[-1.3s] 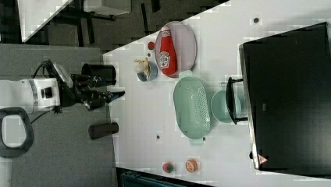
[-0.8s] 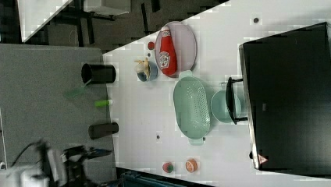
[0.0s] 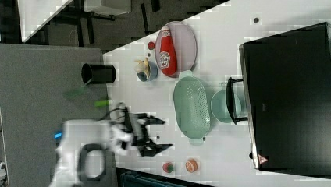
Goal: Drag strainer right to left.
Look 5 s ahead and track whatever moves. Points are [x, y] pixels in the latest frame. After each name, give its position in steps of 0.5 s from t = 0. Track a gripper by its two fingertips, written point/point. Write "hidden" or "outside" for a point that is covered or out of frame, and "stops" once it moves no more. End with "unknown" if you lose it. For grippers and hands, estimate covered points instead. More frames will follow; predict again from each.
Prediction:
green oval strainer: [192, 107] [192, 107] [191, 108] [189, 108] [186, 109] [178, 110] [170, 112] [160, 111] [153, 112] [145, 113] [139, 114]
robot gripper: [165, 122]/[173, 145] [178, 106]/[185, 127] [185, 99]/[191, 119] [187, 100]/[191, 119] [186, 100]/[189, 120] [177, 102]/[180, 121] [169, 104]/[171, 122] [160, 101]/[160, 119] [152, 103]/[153, 121] [145, 106]/[146, 122] [140, 107]/[141, 123]

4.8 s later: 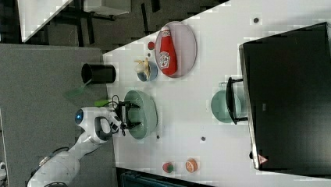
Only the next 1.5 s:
robot gripper: [141, 107]/[141, 123] [138, 107]/[139, 122] [117, 96]/[120, 115] [99, 87]/[104, 110]

